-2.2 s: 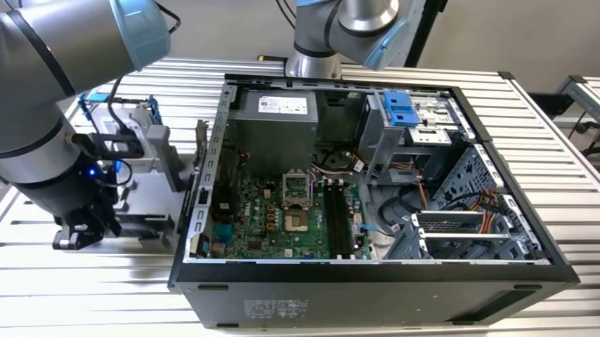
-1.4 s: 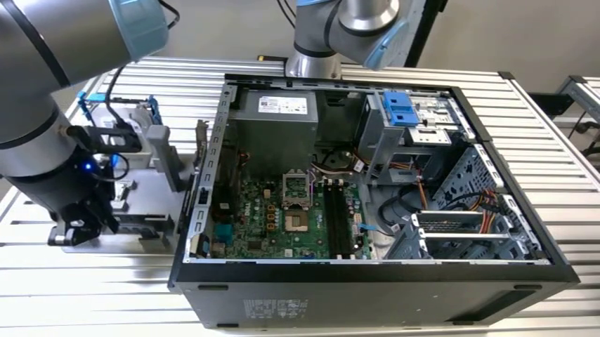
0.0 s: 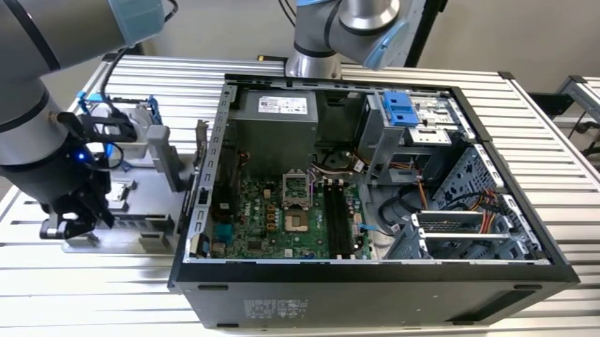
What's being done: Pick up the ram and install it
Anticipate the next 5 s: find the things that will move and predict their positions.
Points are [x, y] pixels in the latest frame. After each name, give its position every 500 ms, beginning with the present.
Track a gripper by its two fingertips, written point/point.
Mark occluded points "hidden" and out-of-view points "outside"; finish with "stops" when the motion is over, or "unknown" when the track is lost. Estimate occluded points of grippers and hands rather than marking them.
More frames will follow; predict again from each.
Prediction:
RAM stick: [110, 226] [108, 224] [107, 222] [105, 220] [103, 218] [102, 217] [100, 215] [97, 212] [95, 210] [91, 205] [88, 201]
gripper: [103, 224]/[103, 224] [102, 222]/[102, 222] [101, 220]/[101, 220] [99, 219]/[99, 219] [98, 217]/[98, 217] [97, 216]/[97, 216] [96, 214]/[96, 214] [93, 211]/[93, 211] [90, 207]/[90, 207] [88, 204]/[88, 204] [85, 201]/[85, 201]

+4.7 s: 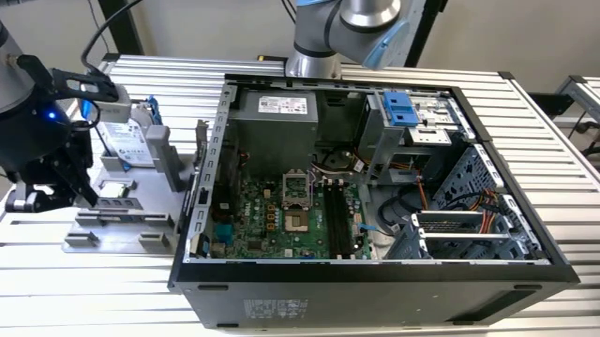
RAM stick: [90, 203] [86, 200] [82, 195] [77, 187] [73, 183] [69, 178] [65, 173] [61, 168] [58, 162] stops
gripper: [86, 202]/[86, 202] [84, 199]/[84, 199] [81, 196]/[81, 196] [74, 187]/[74, 187] [70, 182]/[70, 182] [66, 177]/[66, 177] [62, 171]/[62, 171] [57, 166]/[57, 166] [53, 160]/[53, 160] stops

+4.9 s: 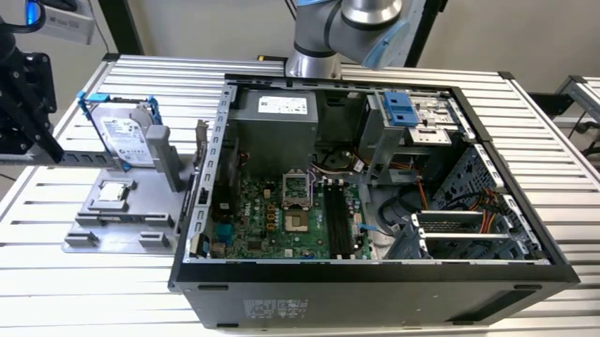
RAM stick: [57, 159] [61, 159] [64, 159] [67, 159] [70, 159] [72, 159] [75, 159] [78, 159] [80, 159] [83, 159] [86, 159]
gripper: [51, 157]/[51, 157] [56, 157]/[56, 157] [62, 157]/[62, 157] [66, 157]/[66, 157] [69, 157]/[69, 157] [71, 157]/[71, 157] [74, 157]/[74, 157] [77, 157]/[77, 157] [80, 157]/[80, 157] [83, 157]/[83, 157] [85, 157]/[85, 157]

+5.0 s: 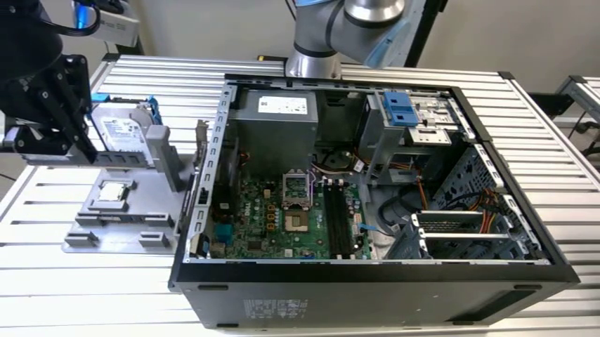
RAM stick: [86, 159] [88, 159] [90, 159] [93, 159] [96, 159] [98, 159] [100, 159] [102, 159] [104, 159] [107, 159] [110, 159]
gripper: [85, 157]/[85, 157] [88, 157]/[88, 157] [90, 157]/[90, 157] [93, 157]/[93, 157] [95, 157]/[95, 157] [98, 157]/[98, 157] [101, 157]/[101, 157] [103, 157]/[103, 157] stops

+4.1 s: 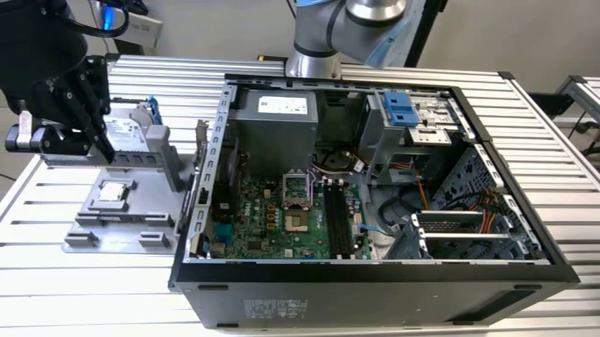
RAM stick: [104, 159] [107, 159] [111, 159] [114, 159] [120, 159] [129, 159] [137, 160] [144, 160] [150, 160] [157, 160] [165, 160]
gripper: [104, 157]/[104, 157] [104, 157]/[104, 157] [107, 157]/[107, 157] [113, 157]/[113, 157] [121, 158]/[121, 158] [130, 158]/[130, 158] [139, 158]/[139, 158] [145, 158]/[145, 158] [151, 158]/[151, 158] [158, 158]/[158, 158] [166, 158]/[166, 158]

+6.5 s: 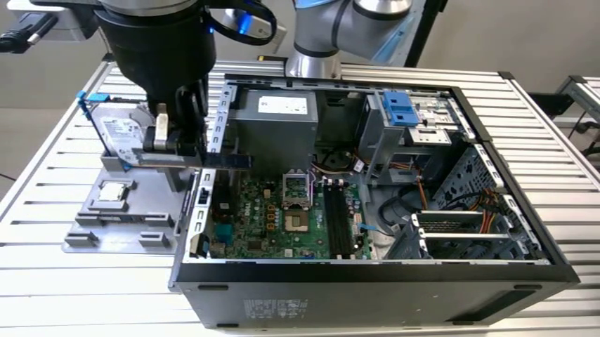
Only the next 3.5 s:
RAM stick: [193, 160] [203, 160] [214, 160] [224, 160] [234, 160] [243, 160] [252, 160] [261, 160]
gripper: [196, 158]/[196, 158] [207, 159]/[207, 159] [217, 159]/[217, 159] [227, 159]/[227, 159] [236, 159]/[236, 159] [245, 159]/[245, 159] [254, 159]/[254, 159] [262, 159]/[262, 159]

